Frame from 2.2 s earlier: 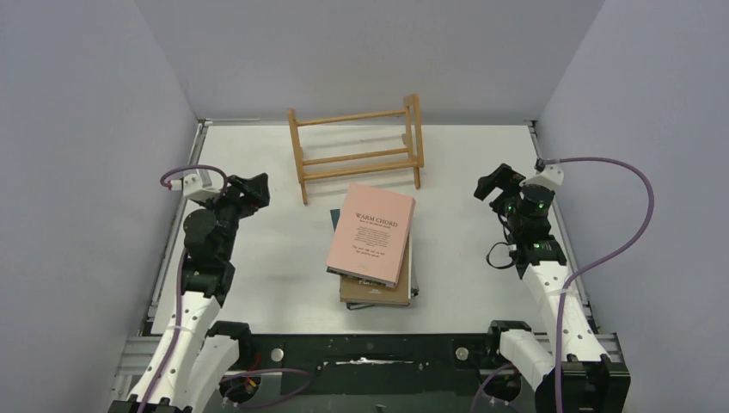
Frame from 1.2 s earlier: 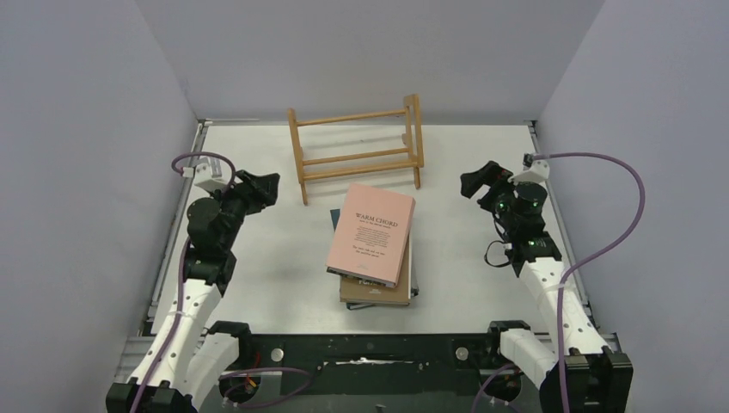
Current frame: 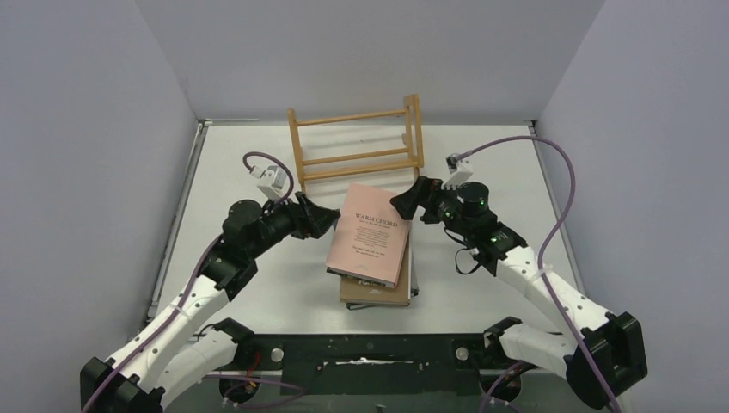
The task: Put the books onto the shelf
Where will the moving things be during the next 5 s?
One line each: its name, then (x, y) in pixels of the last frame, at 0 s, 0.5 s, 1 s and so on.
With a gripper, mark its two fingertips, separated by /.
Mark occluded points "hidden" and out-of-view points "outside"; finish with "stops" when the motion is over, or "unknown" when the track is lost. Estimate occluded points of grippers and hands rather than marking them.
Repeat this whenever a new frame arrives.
pink Warm Chord book: (371, 234) (371, 234) (386, 238) (397, 242) (402, 240) (408, 227) (396, 195) (364, 146) (328, 127) (310, 130) (305, 128)
robot's left gripper: (322, 210)/(338, 212) (334, 233)/(351, 236) (357, 239)/(375, 244) (366, 238)/(384, 243) (371, 236)/(388, 241) (382, 216)/(400, 222) (298, 188)/(321, 185) (274, 215)/(296, 212) (251, 225)/(271, 220) (246, 231)/(266, 225) (244, 234)/(264, 228)
robot's right gripper: (392, 200)/(417, 200) (401, 219)/(426, 218) (399, 232)/(423, 231) (403, 240)/(425, 240) (406, 247)/(419, 247) (417, 229)/(423, 229) (410, 199)/(419, 197) (369, 134)/(379, 132) (327, 119)/(338, 117) (307, 123)/(318, 120) (300, 125)/(313, 121)

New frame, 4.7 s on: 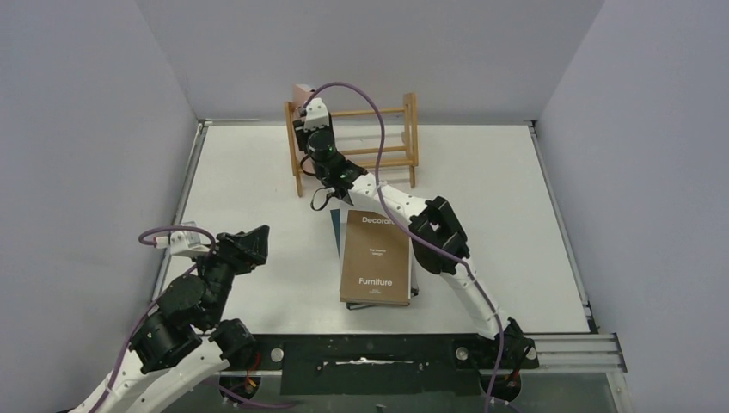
robot's left gripper: (246, 232)/(265, 226) (243, 236)/(262, 229) (245, 236)/(264, 229) (268, 230)/(288, 225) (319, 230)/(339, 231) (337, 244)/(356, 245) (345, 250)/(365, 250) (358, 240)/(378, 241) stops
robot's right gripper: (303, 124)/(314, 121) (289, 129)/(309, 122) (282, 138)/(306, 128) (312, 139)/(340, 130) (377, 158)/(408, 154) (399, 233)/(425, 231) (399, 261)/(421, 261) (400, 267)/(420, 269) (397, 264)/(419, 265) (407, 256)/(432, 258) (410, 263)/(435, 266)

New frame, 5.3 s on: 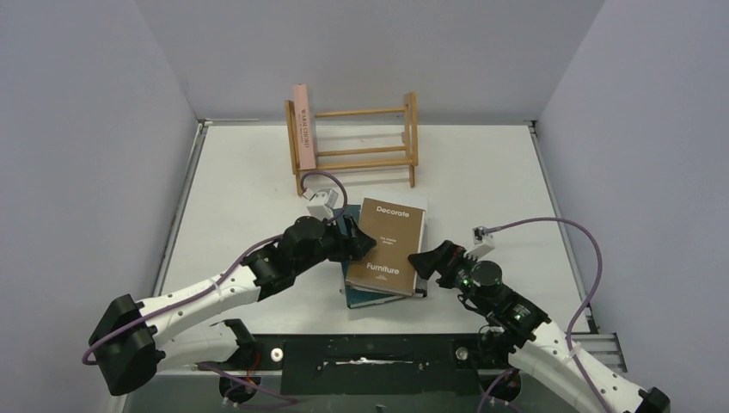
brown Decorate Furniture book: (386, 246) (380, 246) (380, 246) (389, 245) (399, 243) (406, 239) (413, 230) (418, 222) (409, 211) (395, 178) (353, 124)
grey and white book: (388, 242) (379, 240) stops
robot's left gripper: (356, 241)/(374, 241) (354, 242)/(373, 242) (352, 244)/(371, 244) (364, 243)/(382, 244) (375, 243)/(393, 245) (382, 243)/(399, 245) (394, 238)/(410, 241) (396, 229)/(412, 234) (387, 225)/(405, 230) (285, 203)/(302, 199) (288, 229)/(306, 227)
robot's right gripper: (409, 257)/(431, 262) (395, 257)/(413, 258) (396, 253)/(414, 252) (401, 253)/(420, 255) (402, 253)/(420, 256) (404, 250)/(420, 252) (422, 234)/(429, 235) (421, 228)/(429, 228) (414, 225)/(423, 225) (401, 186)/(411, 184) (351, 130)/(362, 127)

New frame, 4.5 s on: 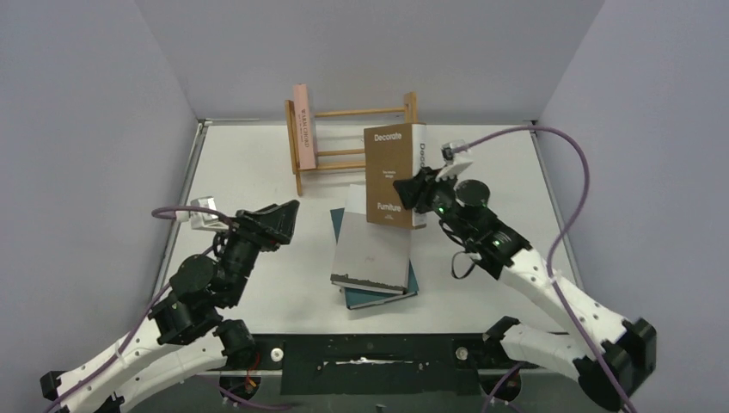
brown Decorate Furniture book: (394, 177) (351, 121) (340, 123) (328, 124) (320, 125) stops
robot's left gripper: (280, 205)/(297, 201) (286, 230)/(304, 227) (265, 235)/(282, 231) (262, 239)/(279, 235) (260, 240)/(277, 236) (258, 243)/(274, 238) (265, 242)/(282, 238) (317, 242)/(338, 243) (326, 232)/(347, 230) (335, 237)/(356, 236) (349, 234)/(368, 233)
robot's right gripper: (396, 181)/(406, 179) (348, 126)/(359, 124) (327, 123)/(337, 121) (320, 127)/(330, 125) (305, 143)/(327, 137) (303, 143)/(326, 136) (314, 136)/(344, 129) (375, 151)/(406, 150) (404, 218)/(430, 220) (407, 240)/(428, 245) (401, 243)/(420, 248)

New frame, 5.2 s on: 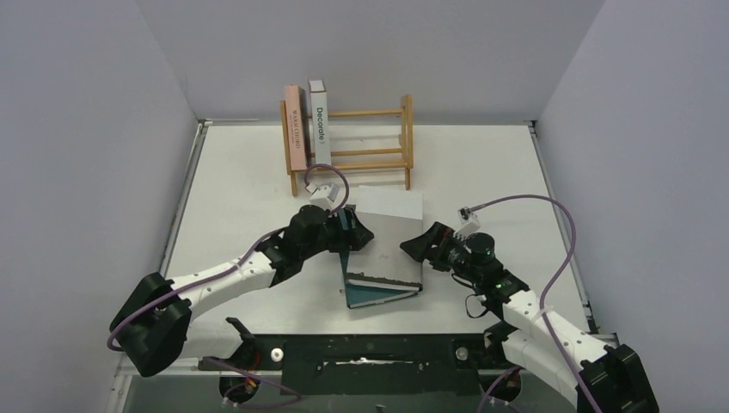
brown Decorate Furniture book: (320, 124) (320, 124) (320, 124) (320, 124) (320, 124) (320, 124) (319, 124) (315, 124) (308, 124) stops
grey and white book: (387, 238) (394, 233) (400, 227) (407, 221) (405, 186) (375, 137) (357, 119) (339, 111) (326, 112) (318, 113) (319, 113)
robot's left gripper: (354, 235)/(373, 234) (364, 238)/(382, 238) (368, 234)/(386, 235) (376, 229)/(392, 231) (287, 205)/(304, 202) (281, 225)/(299, 223) (276, 230)/(295, 228) (272, 234)/(290, 232) (268, 238)/(286, 235) stops
robot's right gripper: (402, 245)/(420, 251) (401, 244)/(417, 250) (409, 238)/(416, 241) (420, 233)/(422, 233) (420, 201)/(423, 201) (381, 142)/(385, 141) (359, 117)/(362, 116) (336, 127)/(339, 126) (318, 131)/(335, 127) (304, 139)/(325, 132) (308, 148)/(335, 140)

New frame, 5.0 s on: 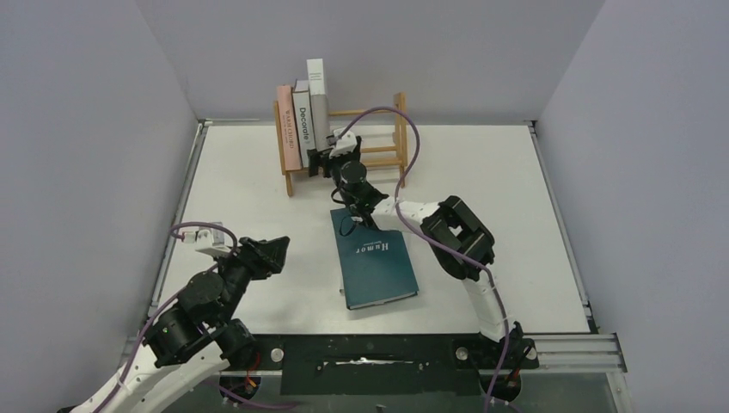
teal Humor book: (374, 256) (374, 256) (374, 256) (374, 254) (379, 252) (384, 250) (389, 247) (390, 244) (391, 238) (390, 232) (385, 226)
robot's left gripper: (268, 241)/(286, 237) (288, 239)/(307, 236) (326, 257)/(345, 255) (337, 261)/(355, 259) (348, 255)/(366, 254) (356, 250)/(373, 248) (359, 249)/(376, 247) (360, 249)/(376, 248) (359, 242)/(374, 242) (336, 228)/(349, 226) (347, 236)/(358, 235)
robot's right gripper: (309, 148)/(335, 139) (340, 145)/(372, 136) (389, 190)/(418, 188) (405, 244)/(427, 248) (402, 258)/(420, 264) (402, 259)/(418, 265) (400, 264)/(414, 270) (403, 259)/(411, 262) (406, 257)/(408, 258) (406, 250)/(407, 251) (404, 247)/(404, 247)

